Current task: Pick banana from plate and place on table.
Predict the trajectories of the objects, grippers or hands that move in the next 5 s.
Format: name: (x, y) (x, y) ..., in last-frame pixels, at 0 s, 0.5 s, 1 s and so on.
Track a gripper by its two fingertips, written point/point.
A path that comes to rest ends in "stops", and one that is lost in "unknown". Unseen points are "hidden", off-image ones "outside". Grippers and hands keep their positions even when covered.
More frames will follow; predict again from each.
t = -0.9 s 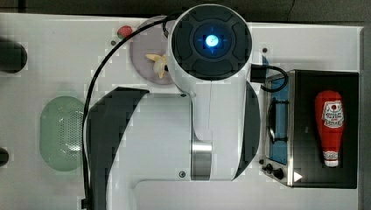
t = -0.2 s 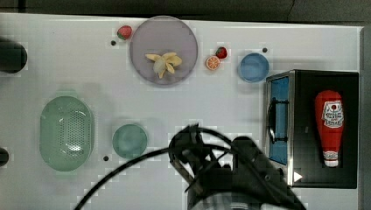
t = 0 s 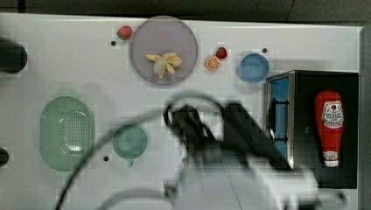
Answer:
gripper: (222, 153)/(191, 114) (174, 94)/(150, 71) (175, 76)/(156, 57) (177, 65)/(161, 45) (172, 80)/(159, 62) (162, 68)/(151, 53) (163, 62)/(158, 54) (170, 71)/(166, 64) (189, 59)/(182, 48) (207, 109)/(201, 99) (201, 129)/(196, 120)

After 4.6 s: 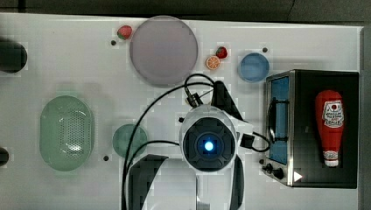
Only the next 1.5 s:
gripper: (207, 120)/(202, 110) (199, 135)/(193, 124) (200, 134)/(187, 113) (203, 134)/(186, 106)

